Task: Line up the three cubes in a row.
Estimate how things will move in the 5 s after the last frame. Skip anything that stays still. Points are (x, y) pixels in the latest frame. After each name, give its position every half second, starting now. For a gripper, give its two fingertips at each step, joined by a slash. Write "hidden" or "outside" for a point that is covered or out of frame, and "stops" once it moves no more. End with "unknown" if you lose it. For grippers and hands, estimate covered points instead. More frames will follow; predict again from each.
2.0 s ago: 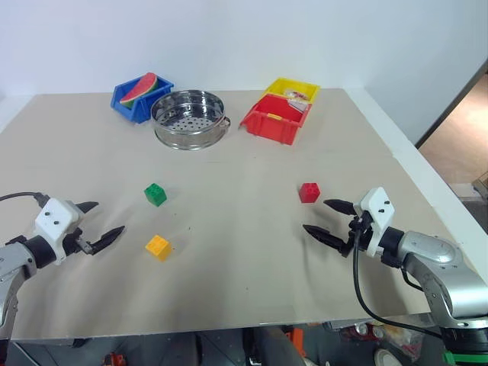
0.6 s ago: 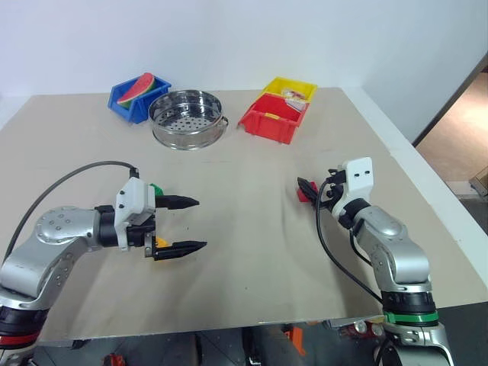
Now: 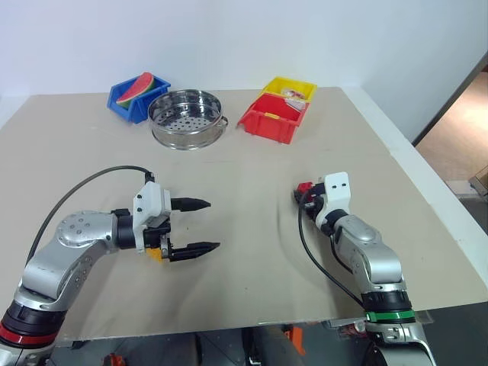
red cube: (305, 191) (287, 173) (258, 204) (258, 217) (259, 221) stops
green cube: hidden (148, 197) (148, 197) (148, 197) (148, 197) (148, 197) (148, 197) (148, 197) (147, 196) (150, 190) (187, 189)
left gripper: (211, 204)/(220, 243) (201, 216)/(212, 253) (189, 217)/(205, 250) (186, 219)/(203, 253) (187, 218)/(204, 251) (157, 190)/(180, 216) (126, 178)/(149, 196) (138, 187)/(160, 203) (145, 191)/(159, 199) (149, 184)/(161, 194) (190, 182)/(199, 198)
right gripper: (294, 191)/(313, 185) (274, 180)/(288, 168) (250, 214)/(257, 195) (250, 228)/(254, 207) (252, 237)/(250, 207) (248, 217)/(248, 184) (240, 211)/(242, 175) (245, 209)/(250, 174) (247, 210)/(252, 174) (247, 210)/(252, 173) (255, 211)/(259, 174)

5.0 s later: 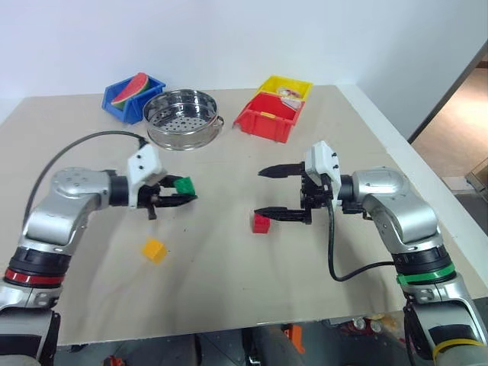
green cube: (185, 188) (216, 210) (226, 222) (224, 225) (221, 230) stops
left gripper: (188, 181)/(197, 197) (220, 203)/(227, 220) (230, 214)/(235, 231) (227, 216)/(231, 233) (226, 214)/(230, 242) (223, 201)/(228, 233) (183, 187)/(207, 210) (143, 207)/(175, 223) (143, 228)/(172, 245) (149, 239)/(175, 255) (152, 242)/(169, 249)
right gripper: (254, 210)/(258, 174) (263, 214)/(270, 177) (267, 215)/(274, 178) (267, 216)/(274, 180) (267, 218)/(274, 181) (268, 217)/(274, 180) (268, 218)/(273, 182) (268, 221)/(271, 185) (270, 222)/(273, 186) (270, 223)/(274, 187) (271, 239)/(268, 197)

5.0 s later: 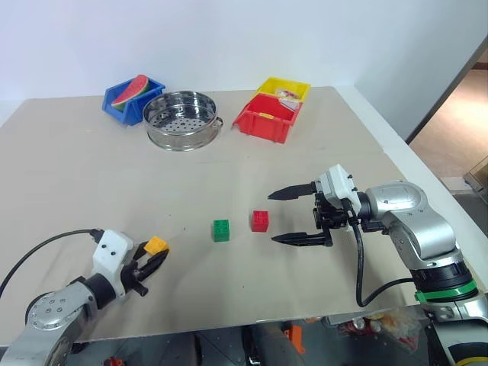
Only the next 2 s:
yellow cube: (156, 249) (167, 233) (180, 232) (181, 233) (181, 236)
left gripper: (152, 242)/(169, 249) (168, 225)/(178, 241) (183, 222)/(188, 240) (185, 223)/(188, 241) (183, 226)/(188, 250)

